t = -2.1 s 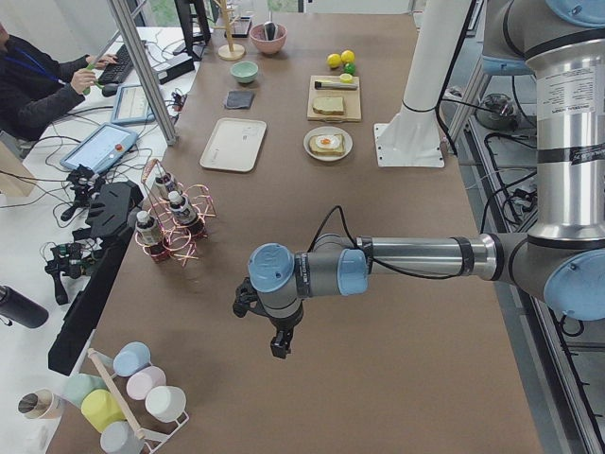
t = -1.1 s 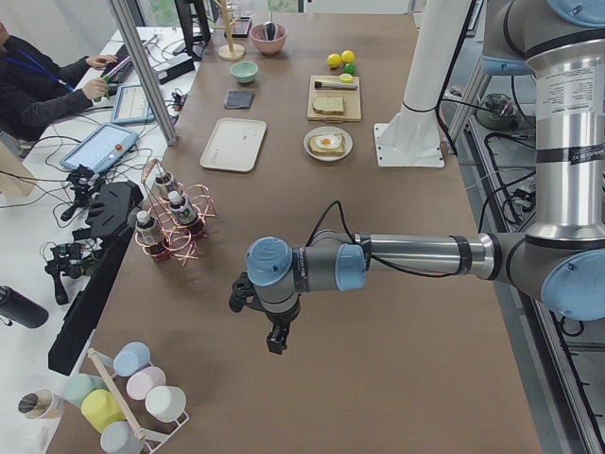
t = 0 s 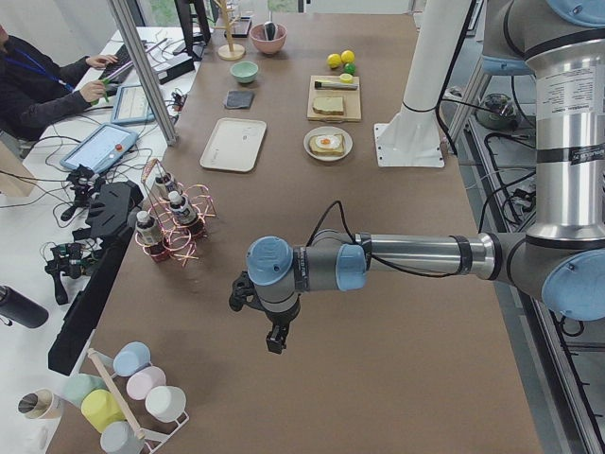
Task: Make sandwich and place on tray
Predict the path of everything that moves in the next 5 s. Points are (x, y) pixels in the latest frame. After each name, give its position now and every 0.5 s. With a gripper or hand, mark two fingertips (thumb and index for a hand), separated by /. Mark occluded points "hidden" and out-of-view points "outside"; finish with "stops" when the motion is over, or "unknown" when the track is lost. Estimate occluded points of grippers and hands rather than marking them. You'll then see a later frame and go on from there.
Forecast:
eyeglasses: hidden hidden hidden hidden hidden hidden hidden (41, 53) (60, 48) (79, 43) (81, 42)
hand on the left: (100, 81)/(106, 85) (102, 81)/(109, 87) (90, 82)/(96, 88) (75, 83)/(80, 90) (75, 83)/(79, 89) (72, 81)/(76, 86) (55, 69)/(59, 71) (40, 58)/(42, 57) (43, 58)/(42, 56) stops
hand on the right: (106, 65)/(117, 61) (106, 65)/(117, 61) (106, 65)/(117, 60) (106, 64)/(116, 60) (105, 64)/(116, 60) (100, 63)/(111, 58) (74, 54)/(79, 48) (49, 45)/(49, 39) (65, 46)/(67, 42) (80, 47)/(84, 44) (81, 47)/(84, 43)
robot's left gripper: (282, 345)/(294, 311) (277, 342)/(290, 308) (252, 329)/(269, 298) (239, 311)/(257, 281) (241, 286)/(259, 256) (235, 257)/(253, 229) (232, 215)/(248, 189) (251, 177)/(263, 152) (274, 162)/(283, 140) (286, 152)/(294, 130) (286, 148)/(294, 127)
robot's right gripper: (310, 5)/outside (310, 5)/outside (310, 5)/outside (310, 5)/outside (309, 5)/outside (307, 4)/outside (301, 11)/(298, 4) (296, 29)/(296, 22) (294, 57)/(297, 49) (307, 83)/(310, 75) (316, 95)/(319, 87)

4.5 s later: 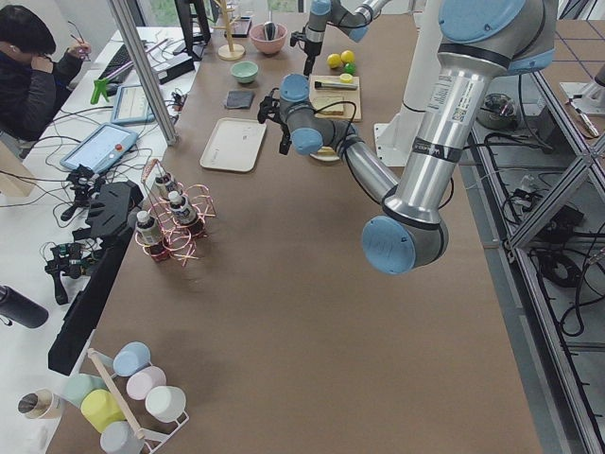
plain bread slice: (328, 105) (328, 105) (328, 105) (328, 105) (328, 105) (328, 104) (327, 102) (325, 98) (322, 93) (323, 102) (326, 113)
robot's right gripper: (308, 85)/(311, 76) (316, 96)/(319, 88) (320, 99)/(322, 95) (321, 100)/(322, 97) (322, 101)/(323, 97) (322, 100)/(322, 100) (319, 97)/(320, 96) (314, 85)/(314, 84) (312, 85)/(312, 85) (318, 100)/(318, 100) (325, 119)/(325, 119)

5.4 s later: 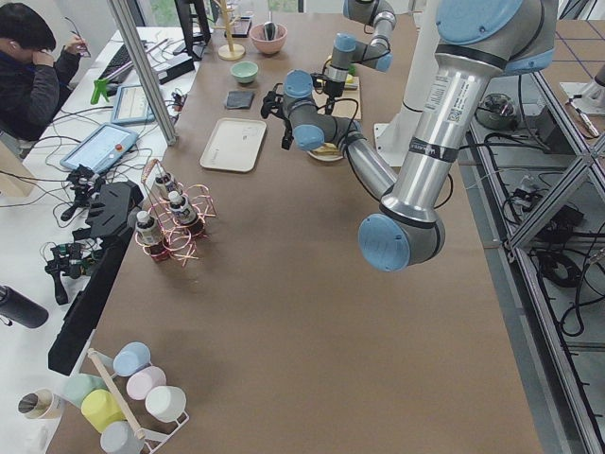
plain bread slice: (328, 122) (326, 128) (325, 134) (323, 140) stops
hand on the left: (45, 53)/(41, 51) (47, 54)/(42, 51) (48, 54)/(43, 52) (49, 55)/(44, 52) (49, 55)/(44, 52) (48, 55)/(44, 52) (48, 55)/(43, 52) (46, 56)/(41, 53) (40, 58)/(34, 56) (38, 65)/(34, 63) (41, 74)/(41, 76)
hand on the right: (77, 44)/(80, 41) (76, 44)/(80, 40) (76, 43)/(80, 40) (76, 43)/(79, 40) (76, 42)/(79, 39) (76, 42)/(79, 38) (76, 42)/(78, 38) (75, 41)/(78, 37) (73, 39)/(75, 36) (58, 35)/(59, 30) (33, 27)/(32, 22)
robot's left gripper: (288, 147)/(296, 126) (287, 147)/(296, 126) (286, 146)/(294, 125) (285, 146)/(294, 125) (286, 146)/(294, 125) (286, 142)/(295, 121) (287, 131)/(297, 110) (292, 146)/(299, 125) (302, 151)/(307, 130) (314, 158)/(318, 139) (323, 161)/(326, 144)
robot's right gripper: (324, 127)/(324, 127) (316, 128)/(316, 128) (315, 127)/(315, 127) (317, 129)/(317, 128) (317, 129)/(318, 126) (304, 114)/(307, 107) (291, 95)/(294, 86) (284, 68)/(286, 59) (295, 31)/(294, 22) (309, 13)/(307, 5) (309, 5)/outside

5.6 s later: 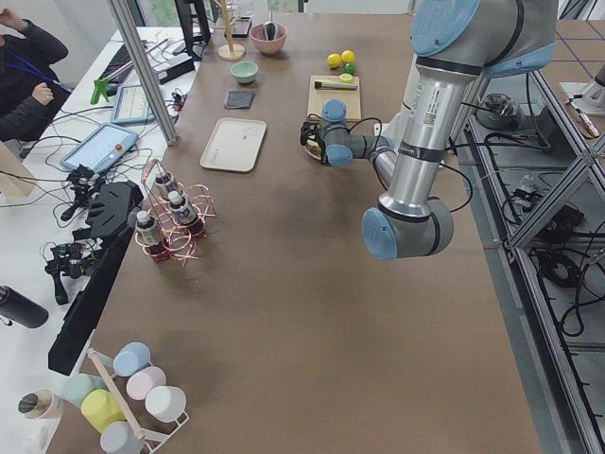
plain bread slice: (323, 140) (324, 140) (325, 140) (323, 139) (316, 134) (309, 130) (283, 129) (253, 127) (235, 130) (231, 135) (231, 135)
round white plate: (328, 144) (328, 144) (328, 144) (326, 143) (319, 139) (311, 135) (285, 133) (255, 131) (236, 134) (231, 141) (231, 141)
bread slice with fried egg: (327, 144) (327, 144) (327, 144) (327, 144) hidden hidden hidden hidden hidden (232, 141) (232, 141)
hand on the right: (4, 18)/(1, 11) (41, 34)/(43, 27) (78, 51)/(85, 43) (104, 63)/(115, 55) stops
robot's left gripper: (324, 165)/(326, 156) (326, 166)/(328, 157) (328, 164)/(329, 158) (329, 162)/(330, 157) (327, 158)/(327, 158) (312, 151)/(312, 150) (279, 150)/(279, 150) (247, 147)/(248, 146) (228, 148)/(229, 147) (225, 153)/(225, 152) (220, 151)/(224, 141)

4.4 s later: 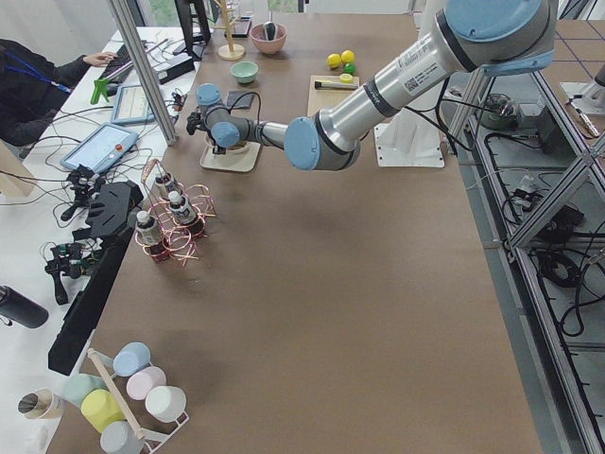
robot's left gripper: (225, 154)/(225, 153) (222, 151)/(224, 144) (222, 154)/(229, 135) (248, 152)/(255, 132) (264, 186)/(273, 164) (247, 236)/(263, 212) (238, 282)/(260, 257) (262, 350)/(280, 317) (268, 357)/(285, 324) (263, 350)/(279, 317) (256, 348)/(271, 315)

